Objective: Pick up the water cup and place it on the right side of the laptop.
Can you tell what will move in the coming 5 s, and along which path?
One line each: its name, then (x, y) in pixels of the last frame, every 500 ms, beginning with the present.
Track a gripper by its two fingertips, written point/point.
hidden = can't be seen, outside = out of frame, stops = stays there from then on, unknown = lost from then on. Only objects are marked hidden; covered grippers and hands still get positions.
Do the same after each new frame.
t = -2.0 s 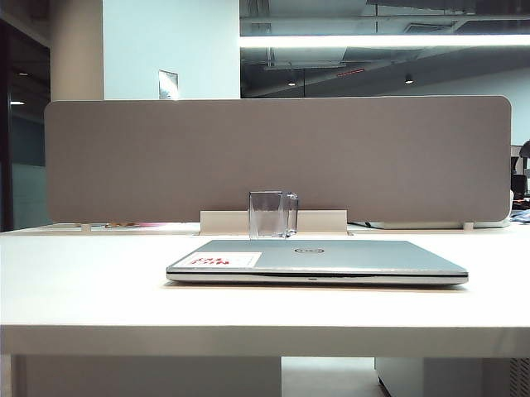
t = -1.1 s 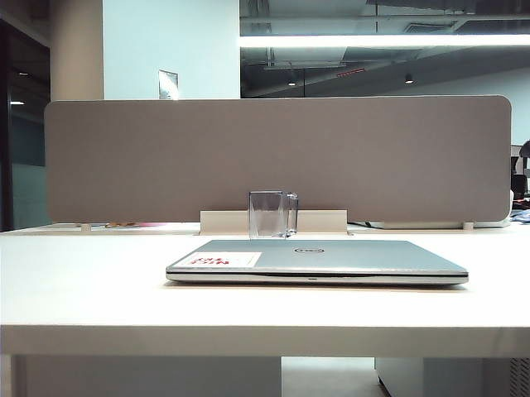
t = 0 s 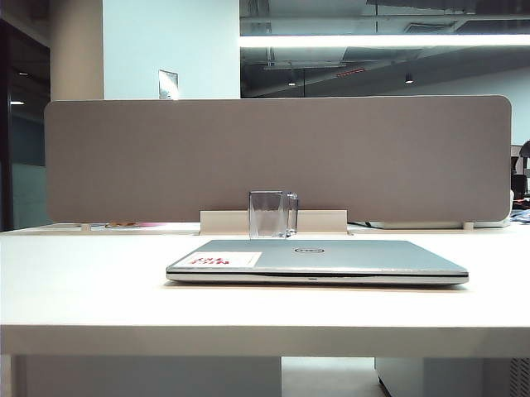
robot's right gripper: outside (482, 78)/(484, 79) (414, 108)/(416, 109) (359, 136)/(361, 136) (332, 159)/(333, 159) (305, 179)/(318, 179) (301, 209)/(313, 209) (292, 215)/(303, 214) (295, 214)/(307, 214) (292, 213)/(304, 213) (293, 208)/(298, 208)

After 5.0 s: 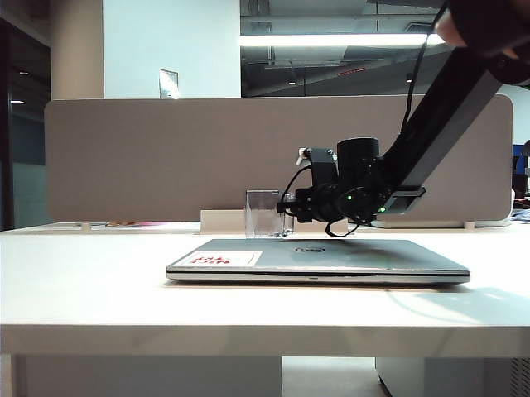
clear glass cup with handle: (267, 215) (266, 214) (268, 207) (286, 179) (329, 152) (371, 89) (397, 79) (441, 80) (473, 64) (492, 57) (501, 120)
robot's right gripper: (293, 207)/(298, 207) (294, 204)/(296, 204) (295, 198)/(297, 198) (318, 173)/(320, 173) (356, 143)/(358, 143) (398, 83)/(400, 84) (430, 60)/(433, 60) (480, 68)/(483, 69) (516, 48)/(519, 49) outside outside

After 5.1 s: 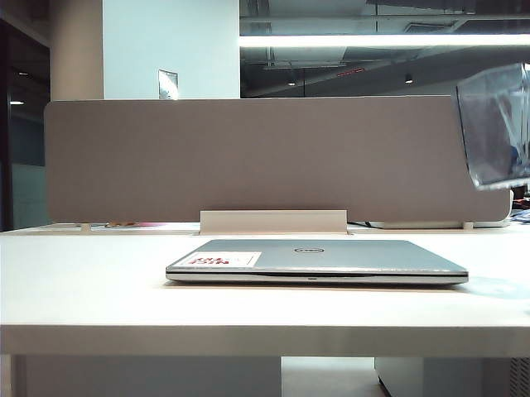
clear glass cup with handle: (502, 127) (514, 189) (511, 213) (508, 220) (502, 228) (499, 231) (497, 233) stops

